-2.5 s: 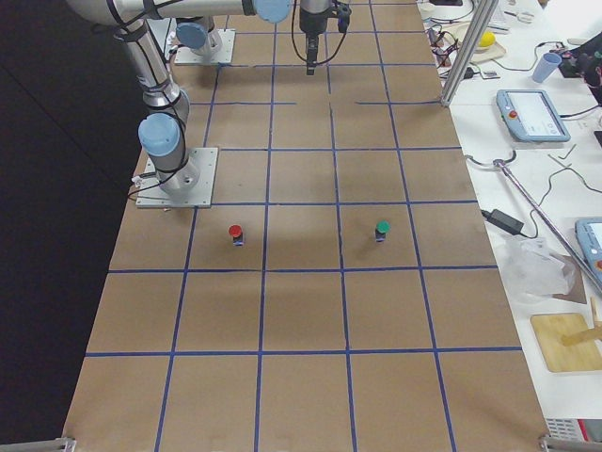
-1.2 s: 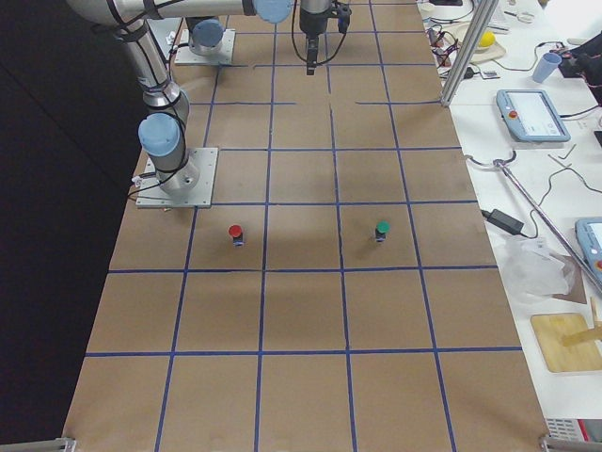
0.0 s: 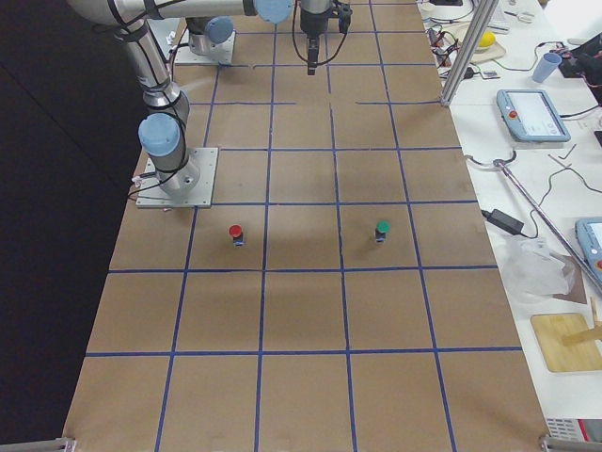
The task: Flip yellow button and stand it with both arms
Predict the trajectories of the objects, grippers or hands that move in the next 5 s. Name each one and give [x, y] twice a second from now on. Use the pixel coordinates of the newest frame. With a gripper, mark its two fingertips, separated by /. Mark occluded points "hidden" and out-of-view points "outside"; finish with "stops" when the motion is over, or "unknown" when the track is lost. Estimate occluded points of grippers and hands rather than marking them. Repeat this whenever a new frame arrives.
yellow push button: hidden hidden hidden hidden hidden hidden [311, 34] [309, 26] [305, 14] [301, 4] hidden
robot's left gripper: [314, 3]/[303, 11] [316, 5]/[305, 12] [318, 7]/[306, 14] [315, 9]/[306, 15] [313, 9]/[308, 12] [311, 12]/[306, 14] [311, 21]/[309, 21] [313, 18]/[312, 12] [305, 4]/outside outside outside
robot's right gripper: [311, 55]/[311, 74] [311, 55]/[311, 74] [311, 54]/[310, 74] [311, 55]/[310, 74] [311, 55]/[311, 74] [313, 55]/[312, 75] [327, 66]/[321, 89] [333, 45]/[322, 72] [344, 12]/[327, 40] [328, 0]/[307, 23] outside/[297, 14]

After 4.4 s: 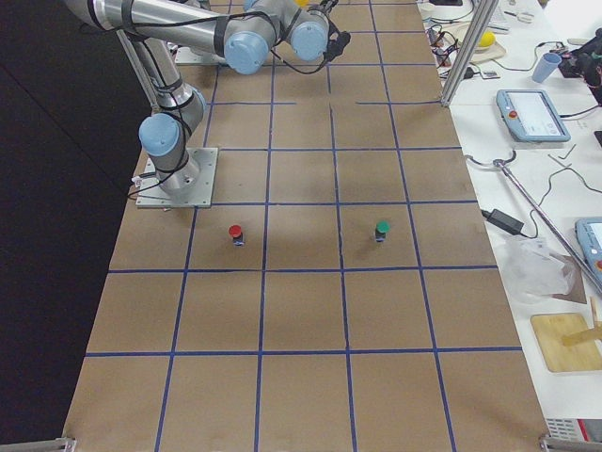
yellow push button: [301, 4] hidden hidden hidden hidden hidden [302, 62] [297, 111] [296, 147] [301, 180] [308, 210]
robot's left gripper: outside outside outside outside outside outside [313, 8]/outside [314, 17]/[316, 8] outside outside outside
robot's right gripper: [330, 0]/[309, 24] outside/[298, 16] outside/[294, 9] outside/[296, 5] outside/[298, 2] outside/[302, 8] [315, 43]/[310, 56] [301, 100]/[303, 111] [297, 151]/[305, 159] [303, 185]/[314, 189] [304, 218]/[317, 216]

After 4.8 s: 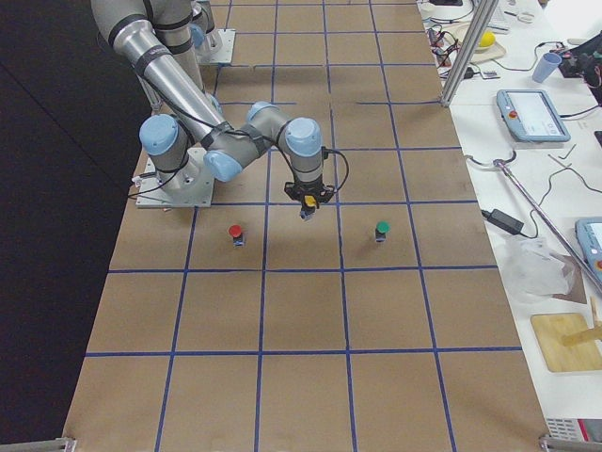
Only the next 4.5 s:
yellow push button: [308, 207] [309, 217] [309, 227] stops
robot's right gripper: [305, 209]/[317, 210] [303, 223]/[314, 218] [304, 226]/[315, 220] [302, 228]/[316, 220] [303, 229]/[327, 220] [314, 212]/[340, 205] [333, 145]/[361, 144] [336, 87]/[363, 89] [333, 68]/[356, 77] [332, 58]/[348, 72]

